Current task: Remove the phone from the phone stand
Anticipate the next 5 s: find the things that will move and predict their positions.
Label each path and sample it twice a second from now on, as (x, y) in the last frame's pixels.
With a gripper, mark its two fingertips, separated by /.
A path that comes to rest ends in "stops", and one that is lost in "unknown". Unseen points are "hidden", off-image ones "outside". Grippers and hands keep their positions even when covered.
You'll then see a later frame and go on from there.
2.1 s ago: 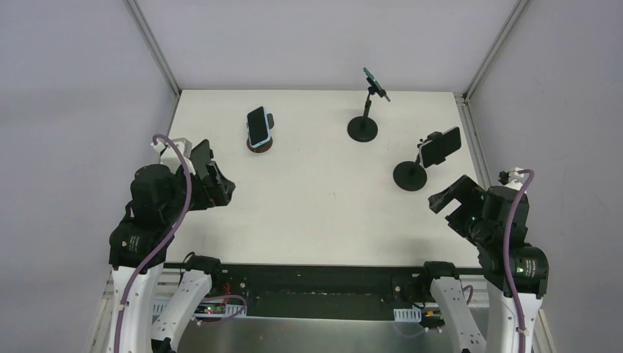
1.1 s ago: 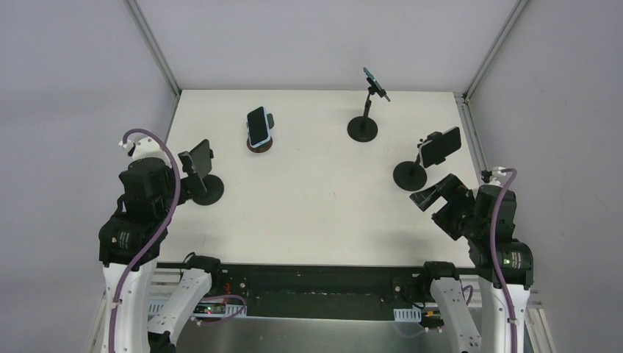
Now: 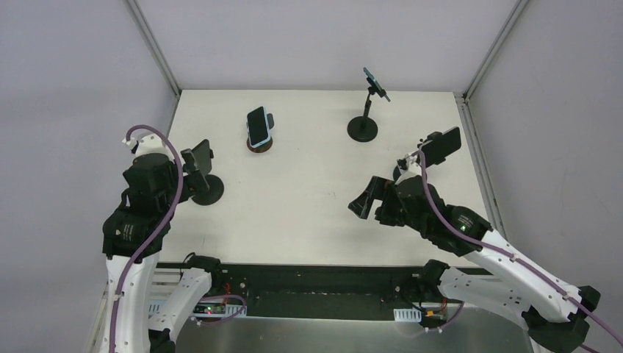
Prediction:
dark grey phone: (201, 160) (201, 160) (201, 160) (201, 160) (201, 160) (211, 163) (239, 172) (269, 183) (302, 194) (320, 196) (320, 194)
black round-base phone stand: (204, 183) (204, 183) (204, 183) (204, 183) (204, 183) (213, 186) (239, 194) (265, 204) (292, 214) (308, 216) (307, 215)
robot's left gripper: (163, 185)/(199, 174) (168, 151)/(205, 142) (174, 147)/(209, 141) (189, 143)/(213, 143) (194, 149)/(213, 149) (202, 151)/(207, 151) (222, 156)/(224, 156) (272, 177)/(273, 177) (318, 197)/(319, 198) (320, 186)/(322, 187) (319, 182)/(321, 183)
robot's right gripper: (350, 205)/(376, 210) (357, 203)/(381, 210) (360, 208)/(385, 216) (357, 210)/(382, 218) (355, 212)/(380, 221) (354, 213)/(380, 222) (356, 213)/(381, 222) (366, 212)/(391, 222) (385, 210)/(406, 221) (381, 212)/(404, 223) (377, 212)/(401, 221)

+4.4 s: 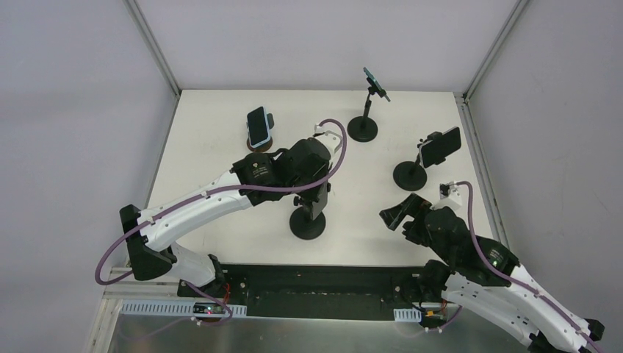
robot's left gripper: (321, 188)/(322, 188) (320, 183)/(321, 183) (312, 175)/(334, 183) (301, 160)/(329, 171) (259, 173)/(283, 183) (271, 180)/(291, 199) (276, 180)/(294, 201) (277, 181)/(294, 203) (285, 183)/(299, 208) (297, 178)/(311, 205) (309, 179)/(321, 205)
robot's right gripper: (382, 212)/(404, 223) (378, 212)/(402, 222) (374, 212)/(398, 221) (381, 205)/(405, 215) (345, 209)/(368, 197) (319, 210)/(334, 185) (311, 197)/(325, 173) (306, 193)/(319, 172) (306, 192)/(317, 175) stops

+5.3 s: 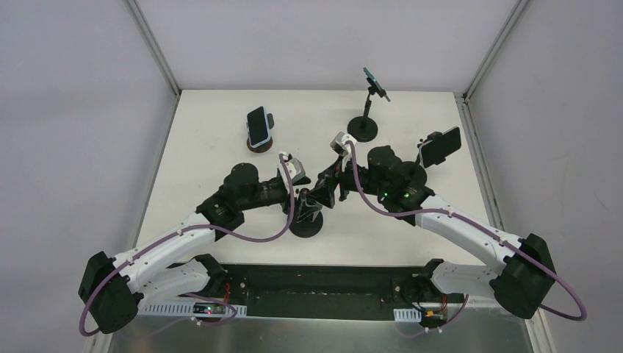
dark grey phone: (320, 193) (320, 192) (320, 191) (320, 188) (323, 192) (328, 200) (332, 205) (333, 206) stops
black round-base phone stand: (307, 216) (307, 215) (307, 214) (306, 213) (306, 214) (309, 220) (313, 225) (313, 225) (315, 228) (316, 230) (319, 232)
robot's left gripper: (311, 180)/(322, 204) (315, 183)/(323, 203) (316, 185)/(323, 204) (314, 183)/(321, 203) (316, 189)/(321, 209) (320, 199)/(321, 216) (321, 205)/(321, 220) (321, 207)/(322, 228) (325, 208)/(325, 227) (327, 214)/(327, 224) (331, 217)/(330, 225)
robot's right gripper: (306, 194)/(316, 177) (307, 192)/(318, 177) (309, 189)/(320, 173) (306, 186)/(315, 170) (310, 192)/(317, 174) (316, 202)/(320, 184) (320, 209)/(324, 190) (320, 208)/(324, 189) (320, 214)/(324, 194) stops

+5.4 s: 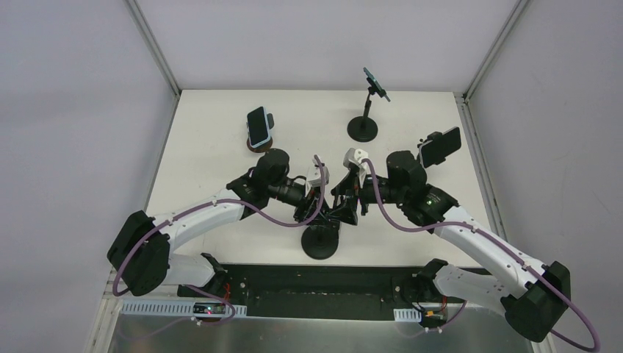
dark grey phone: (340, 207) (340, 207) (340, 206) (341, 205) (344, 208) (349, 219) (350, 233) (350, 242) (350, 240) (348, 236) (347, 234)
black round-base phone stand: (321, 233) (322, 232) (323, 231) (324, 230) (326, 232) (330, 241) (331, 256) (330, 266) (329, 263) (330, 257) (329, 255)
robot's left gripper: (334, 216)/(334, 223) (335, 212)/(335, 219) (334, 214)/(333, 221) (334, 211)/(334, 218) (338, 215)/(337, 222) (343, 227)/(341, 235) (344, 242)/(341, 249) (343, 252)/(339, 259) (343, 251)/(340, 258) (343, 242)/(338, 257) (342, 239)/(340, 247)
robot's right gripper: (325, 215)/(330, 194) (327, 214)/(332, 192) (325, 212)/(330, 190) (323, 205)/(326, 184) (328, 208)/(329, 188) (337, 221)/(337, 199) (339, 238)/(338, 214) (340, 251)/(339, 226) (338, 250)/(340, 224) (333, 244)/(338, 219) (330, 241)/(336, 216)

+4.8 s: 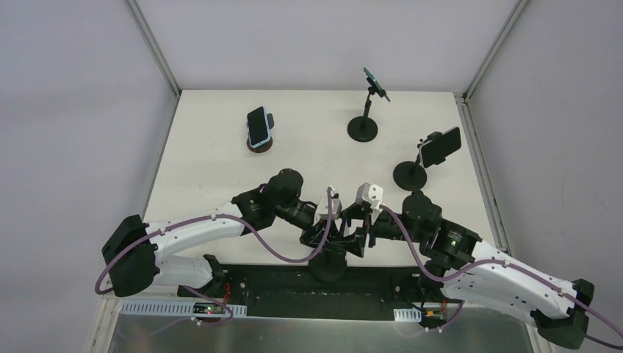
dark grey phone: (348, 235) (347, 232) (347, 231) (353, 228) (359, 225) (364, 224) (367, 222) (358, 216) (354, 210) (349, 201) (349, 201)
black round-base phone stand: (329, 256) (328, 253) (329, 250) (336, 246) (342, 244) (347, 243) (351, 242) (339, 237) (333, 232) (329, 226) (329, 226)
robot's left gripper: (342, 241)/(340, 248) (341, 232)/(340, 240) (341, 229)/(340, 237) (347, 222)/(346, 231) (349, 225)/(348, 233) (352, 225)/(351, 233) (355, 224)/(354, 232) (353, 223)/(352, 231) (340, 212)/(342, 220) (335, 204)/(338, 212) (337, 206)/(339, 214)
robot's right gripper: (330, 242)/(336, 217) (333, 235)/(341, 212) (334, 233)/(343, 210) (339, 229)/(348, 203) (343, 231)/(352, 206) (346, 231)/(355, 206) (348, 229)/(357, 203) (350, 232)/(361, 205) (363, 221)/(380, 196) (355, 204)/(382, 202) (348, 200)/(363, 198)

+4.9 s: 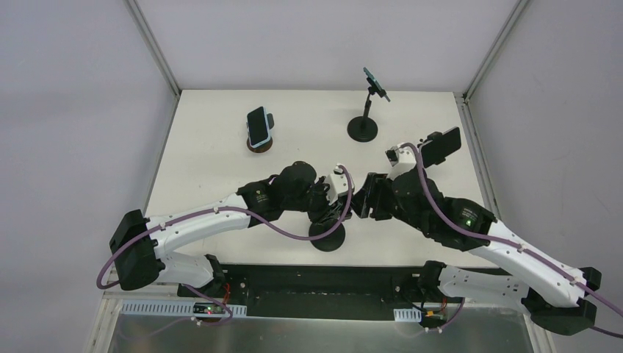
dark grey phone: (349, 201) (349, 201) (349, 201) (349, 201) (350, 203) (350, 204) (349, 205) (351, 209) (354, 214) (355, 220) (354, 228)
black round-base phone stand: (329, 226) (329, 226) (329, 226) (327, 226) (322, 229) (316, 231) (315, 233) (316, 237) (316, 241) (317, 247) (317, 255)
robot's left gripper: (337, 206)/(339, 213) (338, 207)/(340, 215) (338, 207)/(341, 214) (338, 206)/(341, 213) (338, 209)/(340, 217) (338, 212)/(340, 220) (339, 213)/(341, 221) (342, 214)/(344, 223) (345, 224)/(347, 233) (347, 233)/(348, 243) (347, 243)/(347, 254)
robot's right gripper: (348, 201)/(364, 199) (344, 193)/(352, 192) (344, 190)/(349, 189) (349, 190)/(353, 190) (353, 197)/(355, 197) (351, 197)/(353, 197) (347, 196)/(349, 196) (347, 192)/(349, 192) (349, 199)/(350, 198) (350, 207)/(351, 206) (352, 215)/(353, 214)

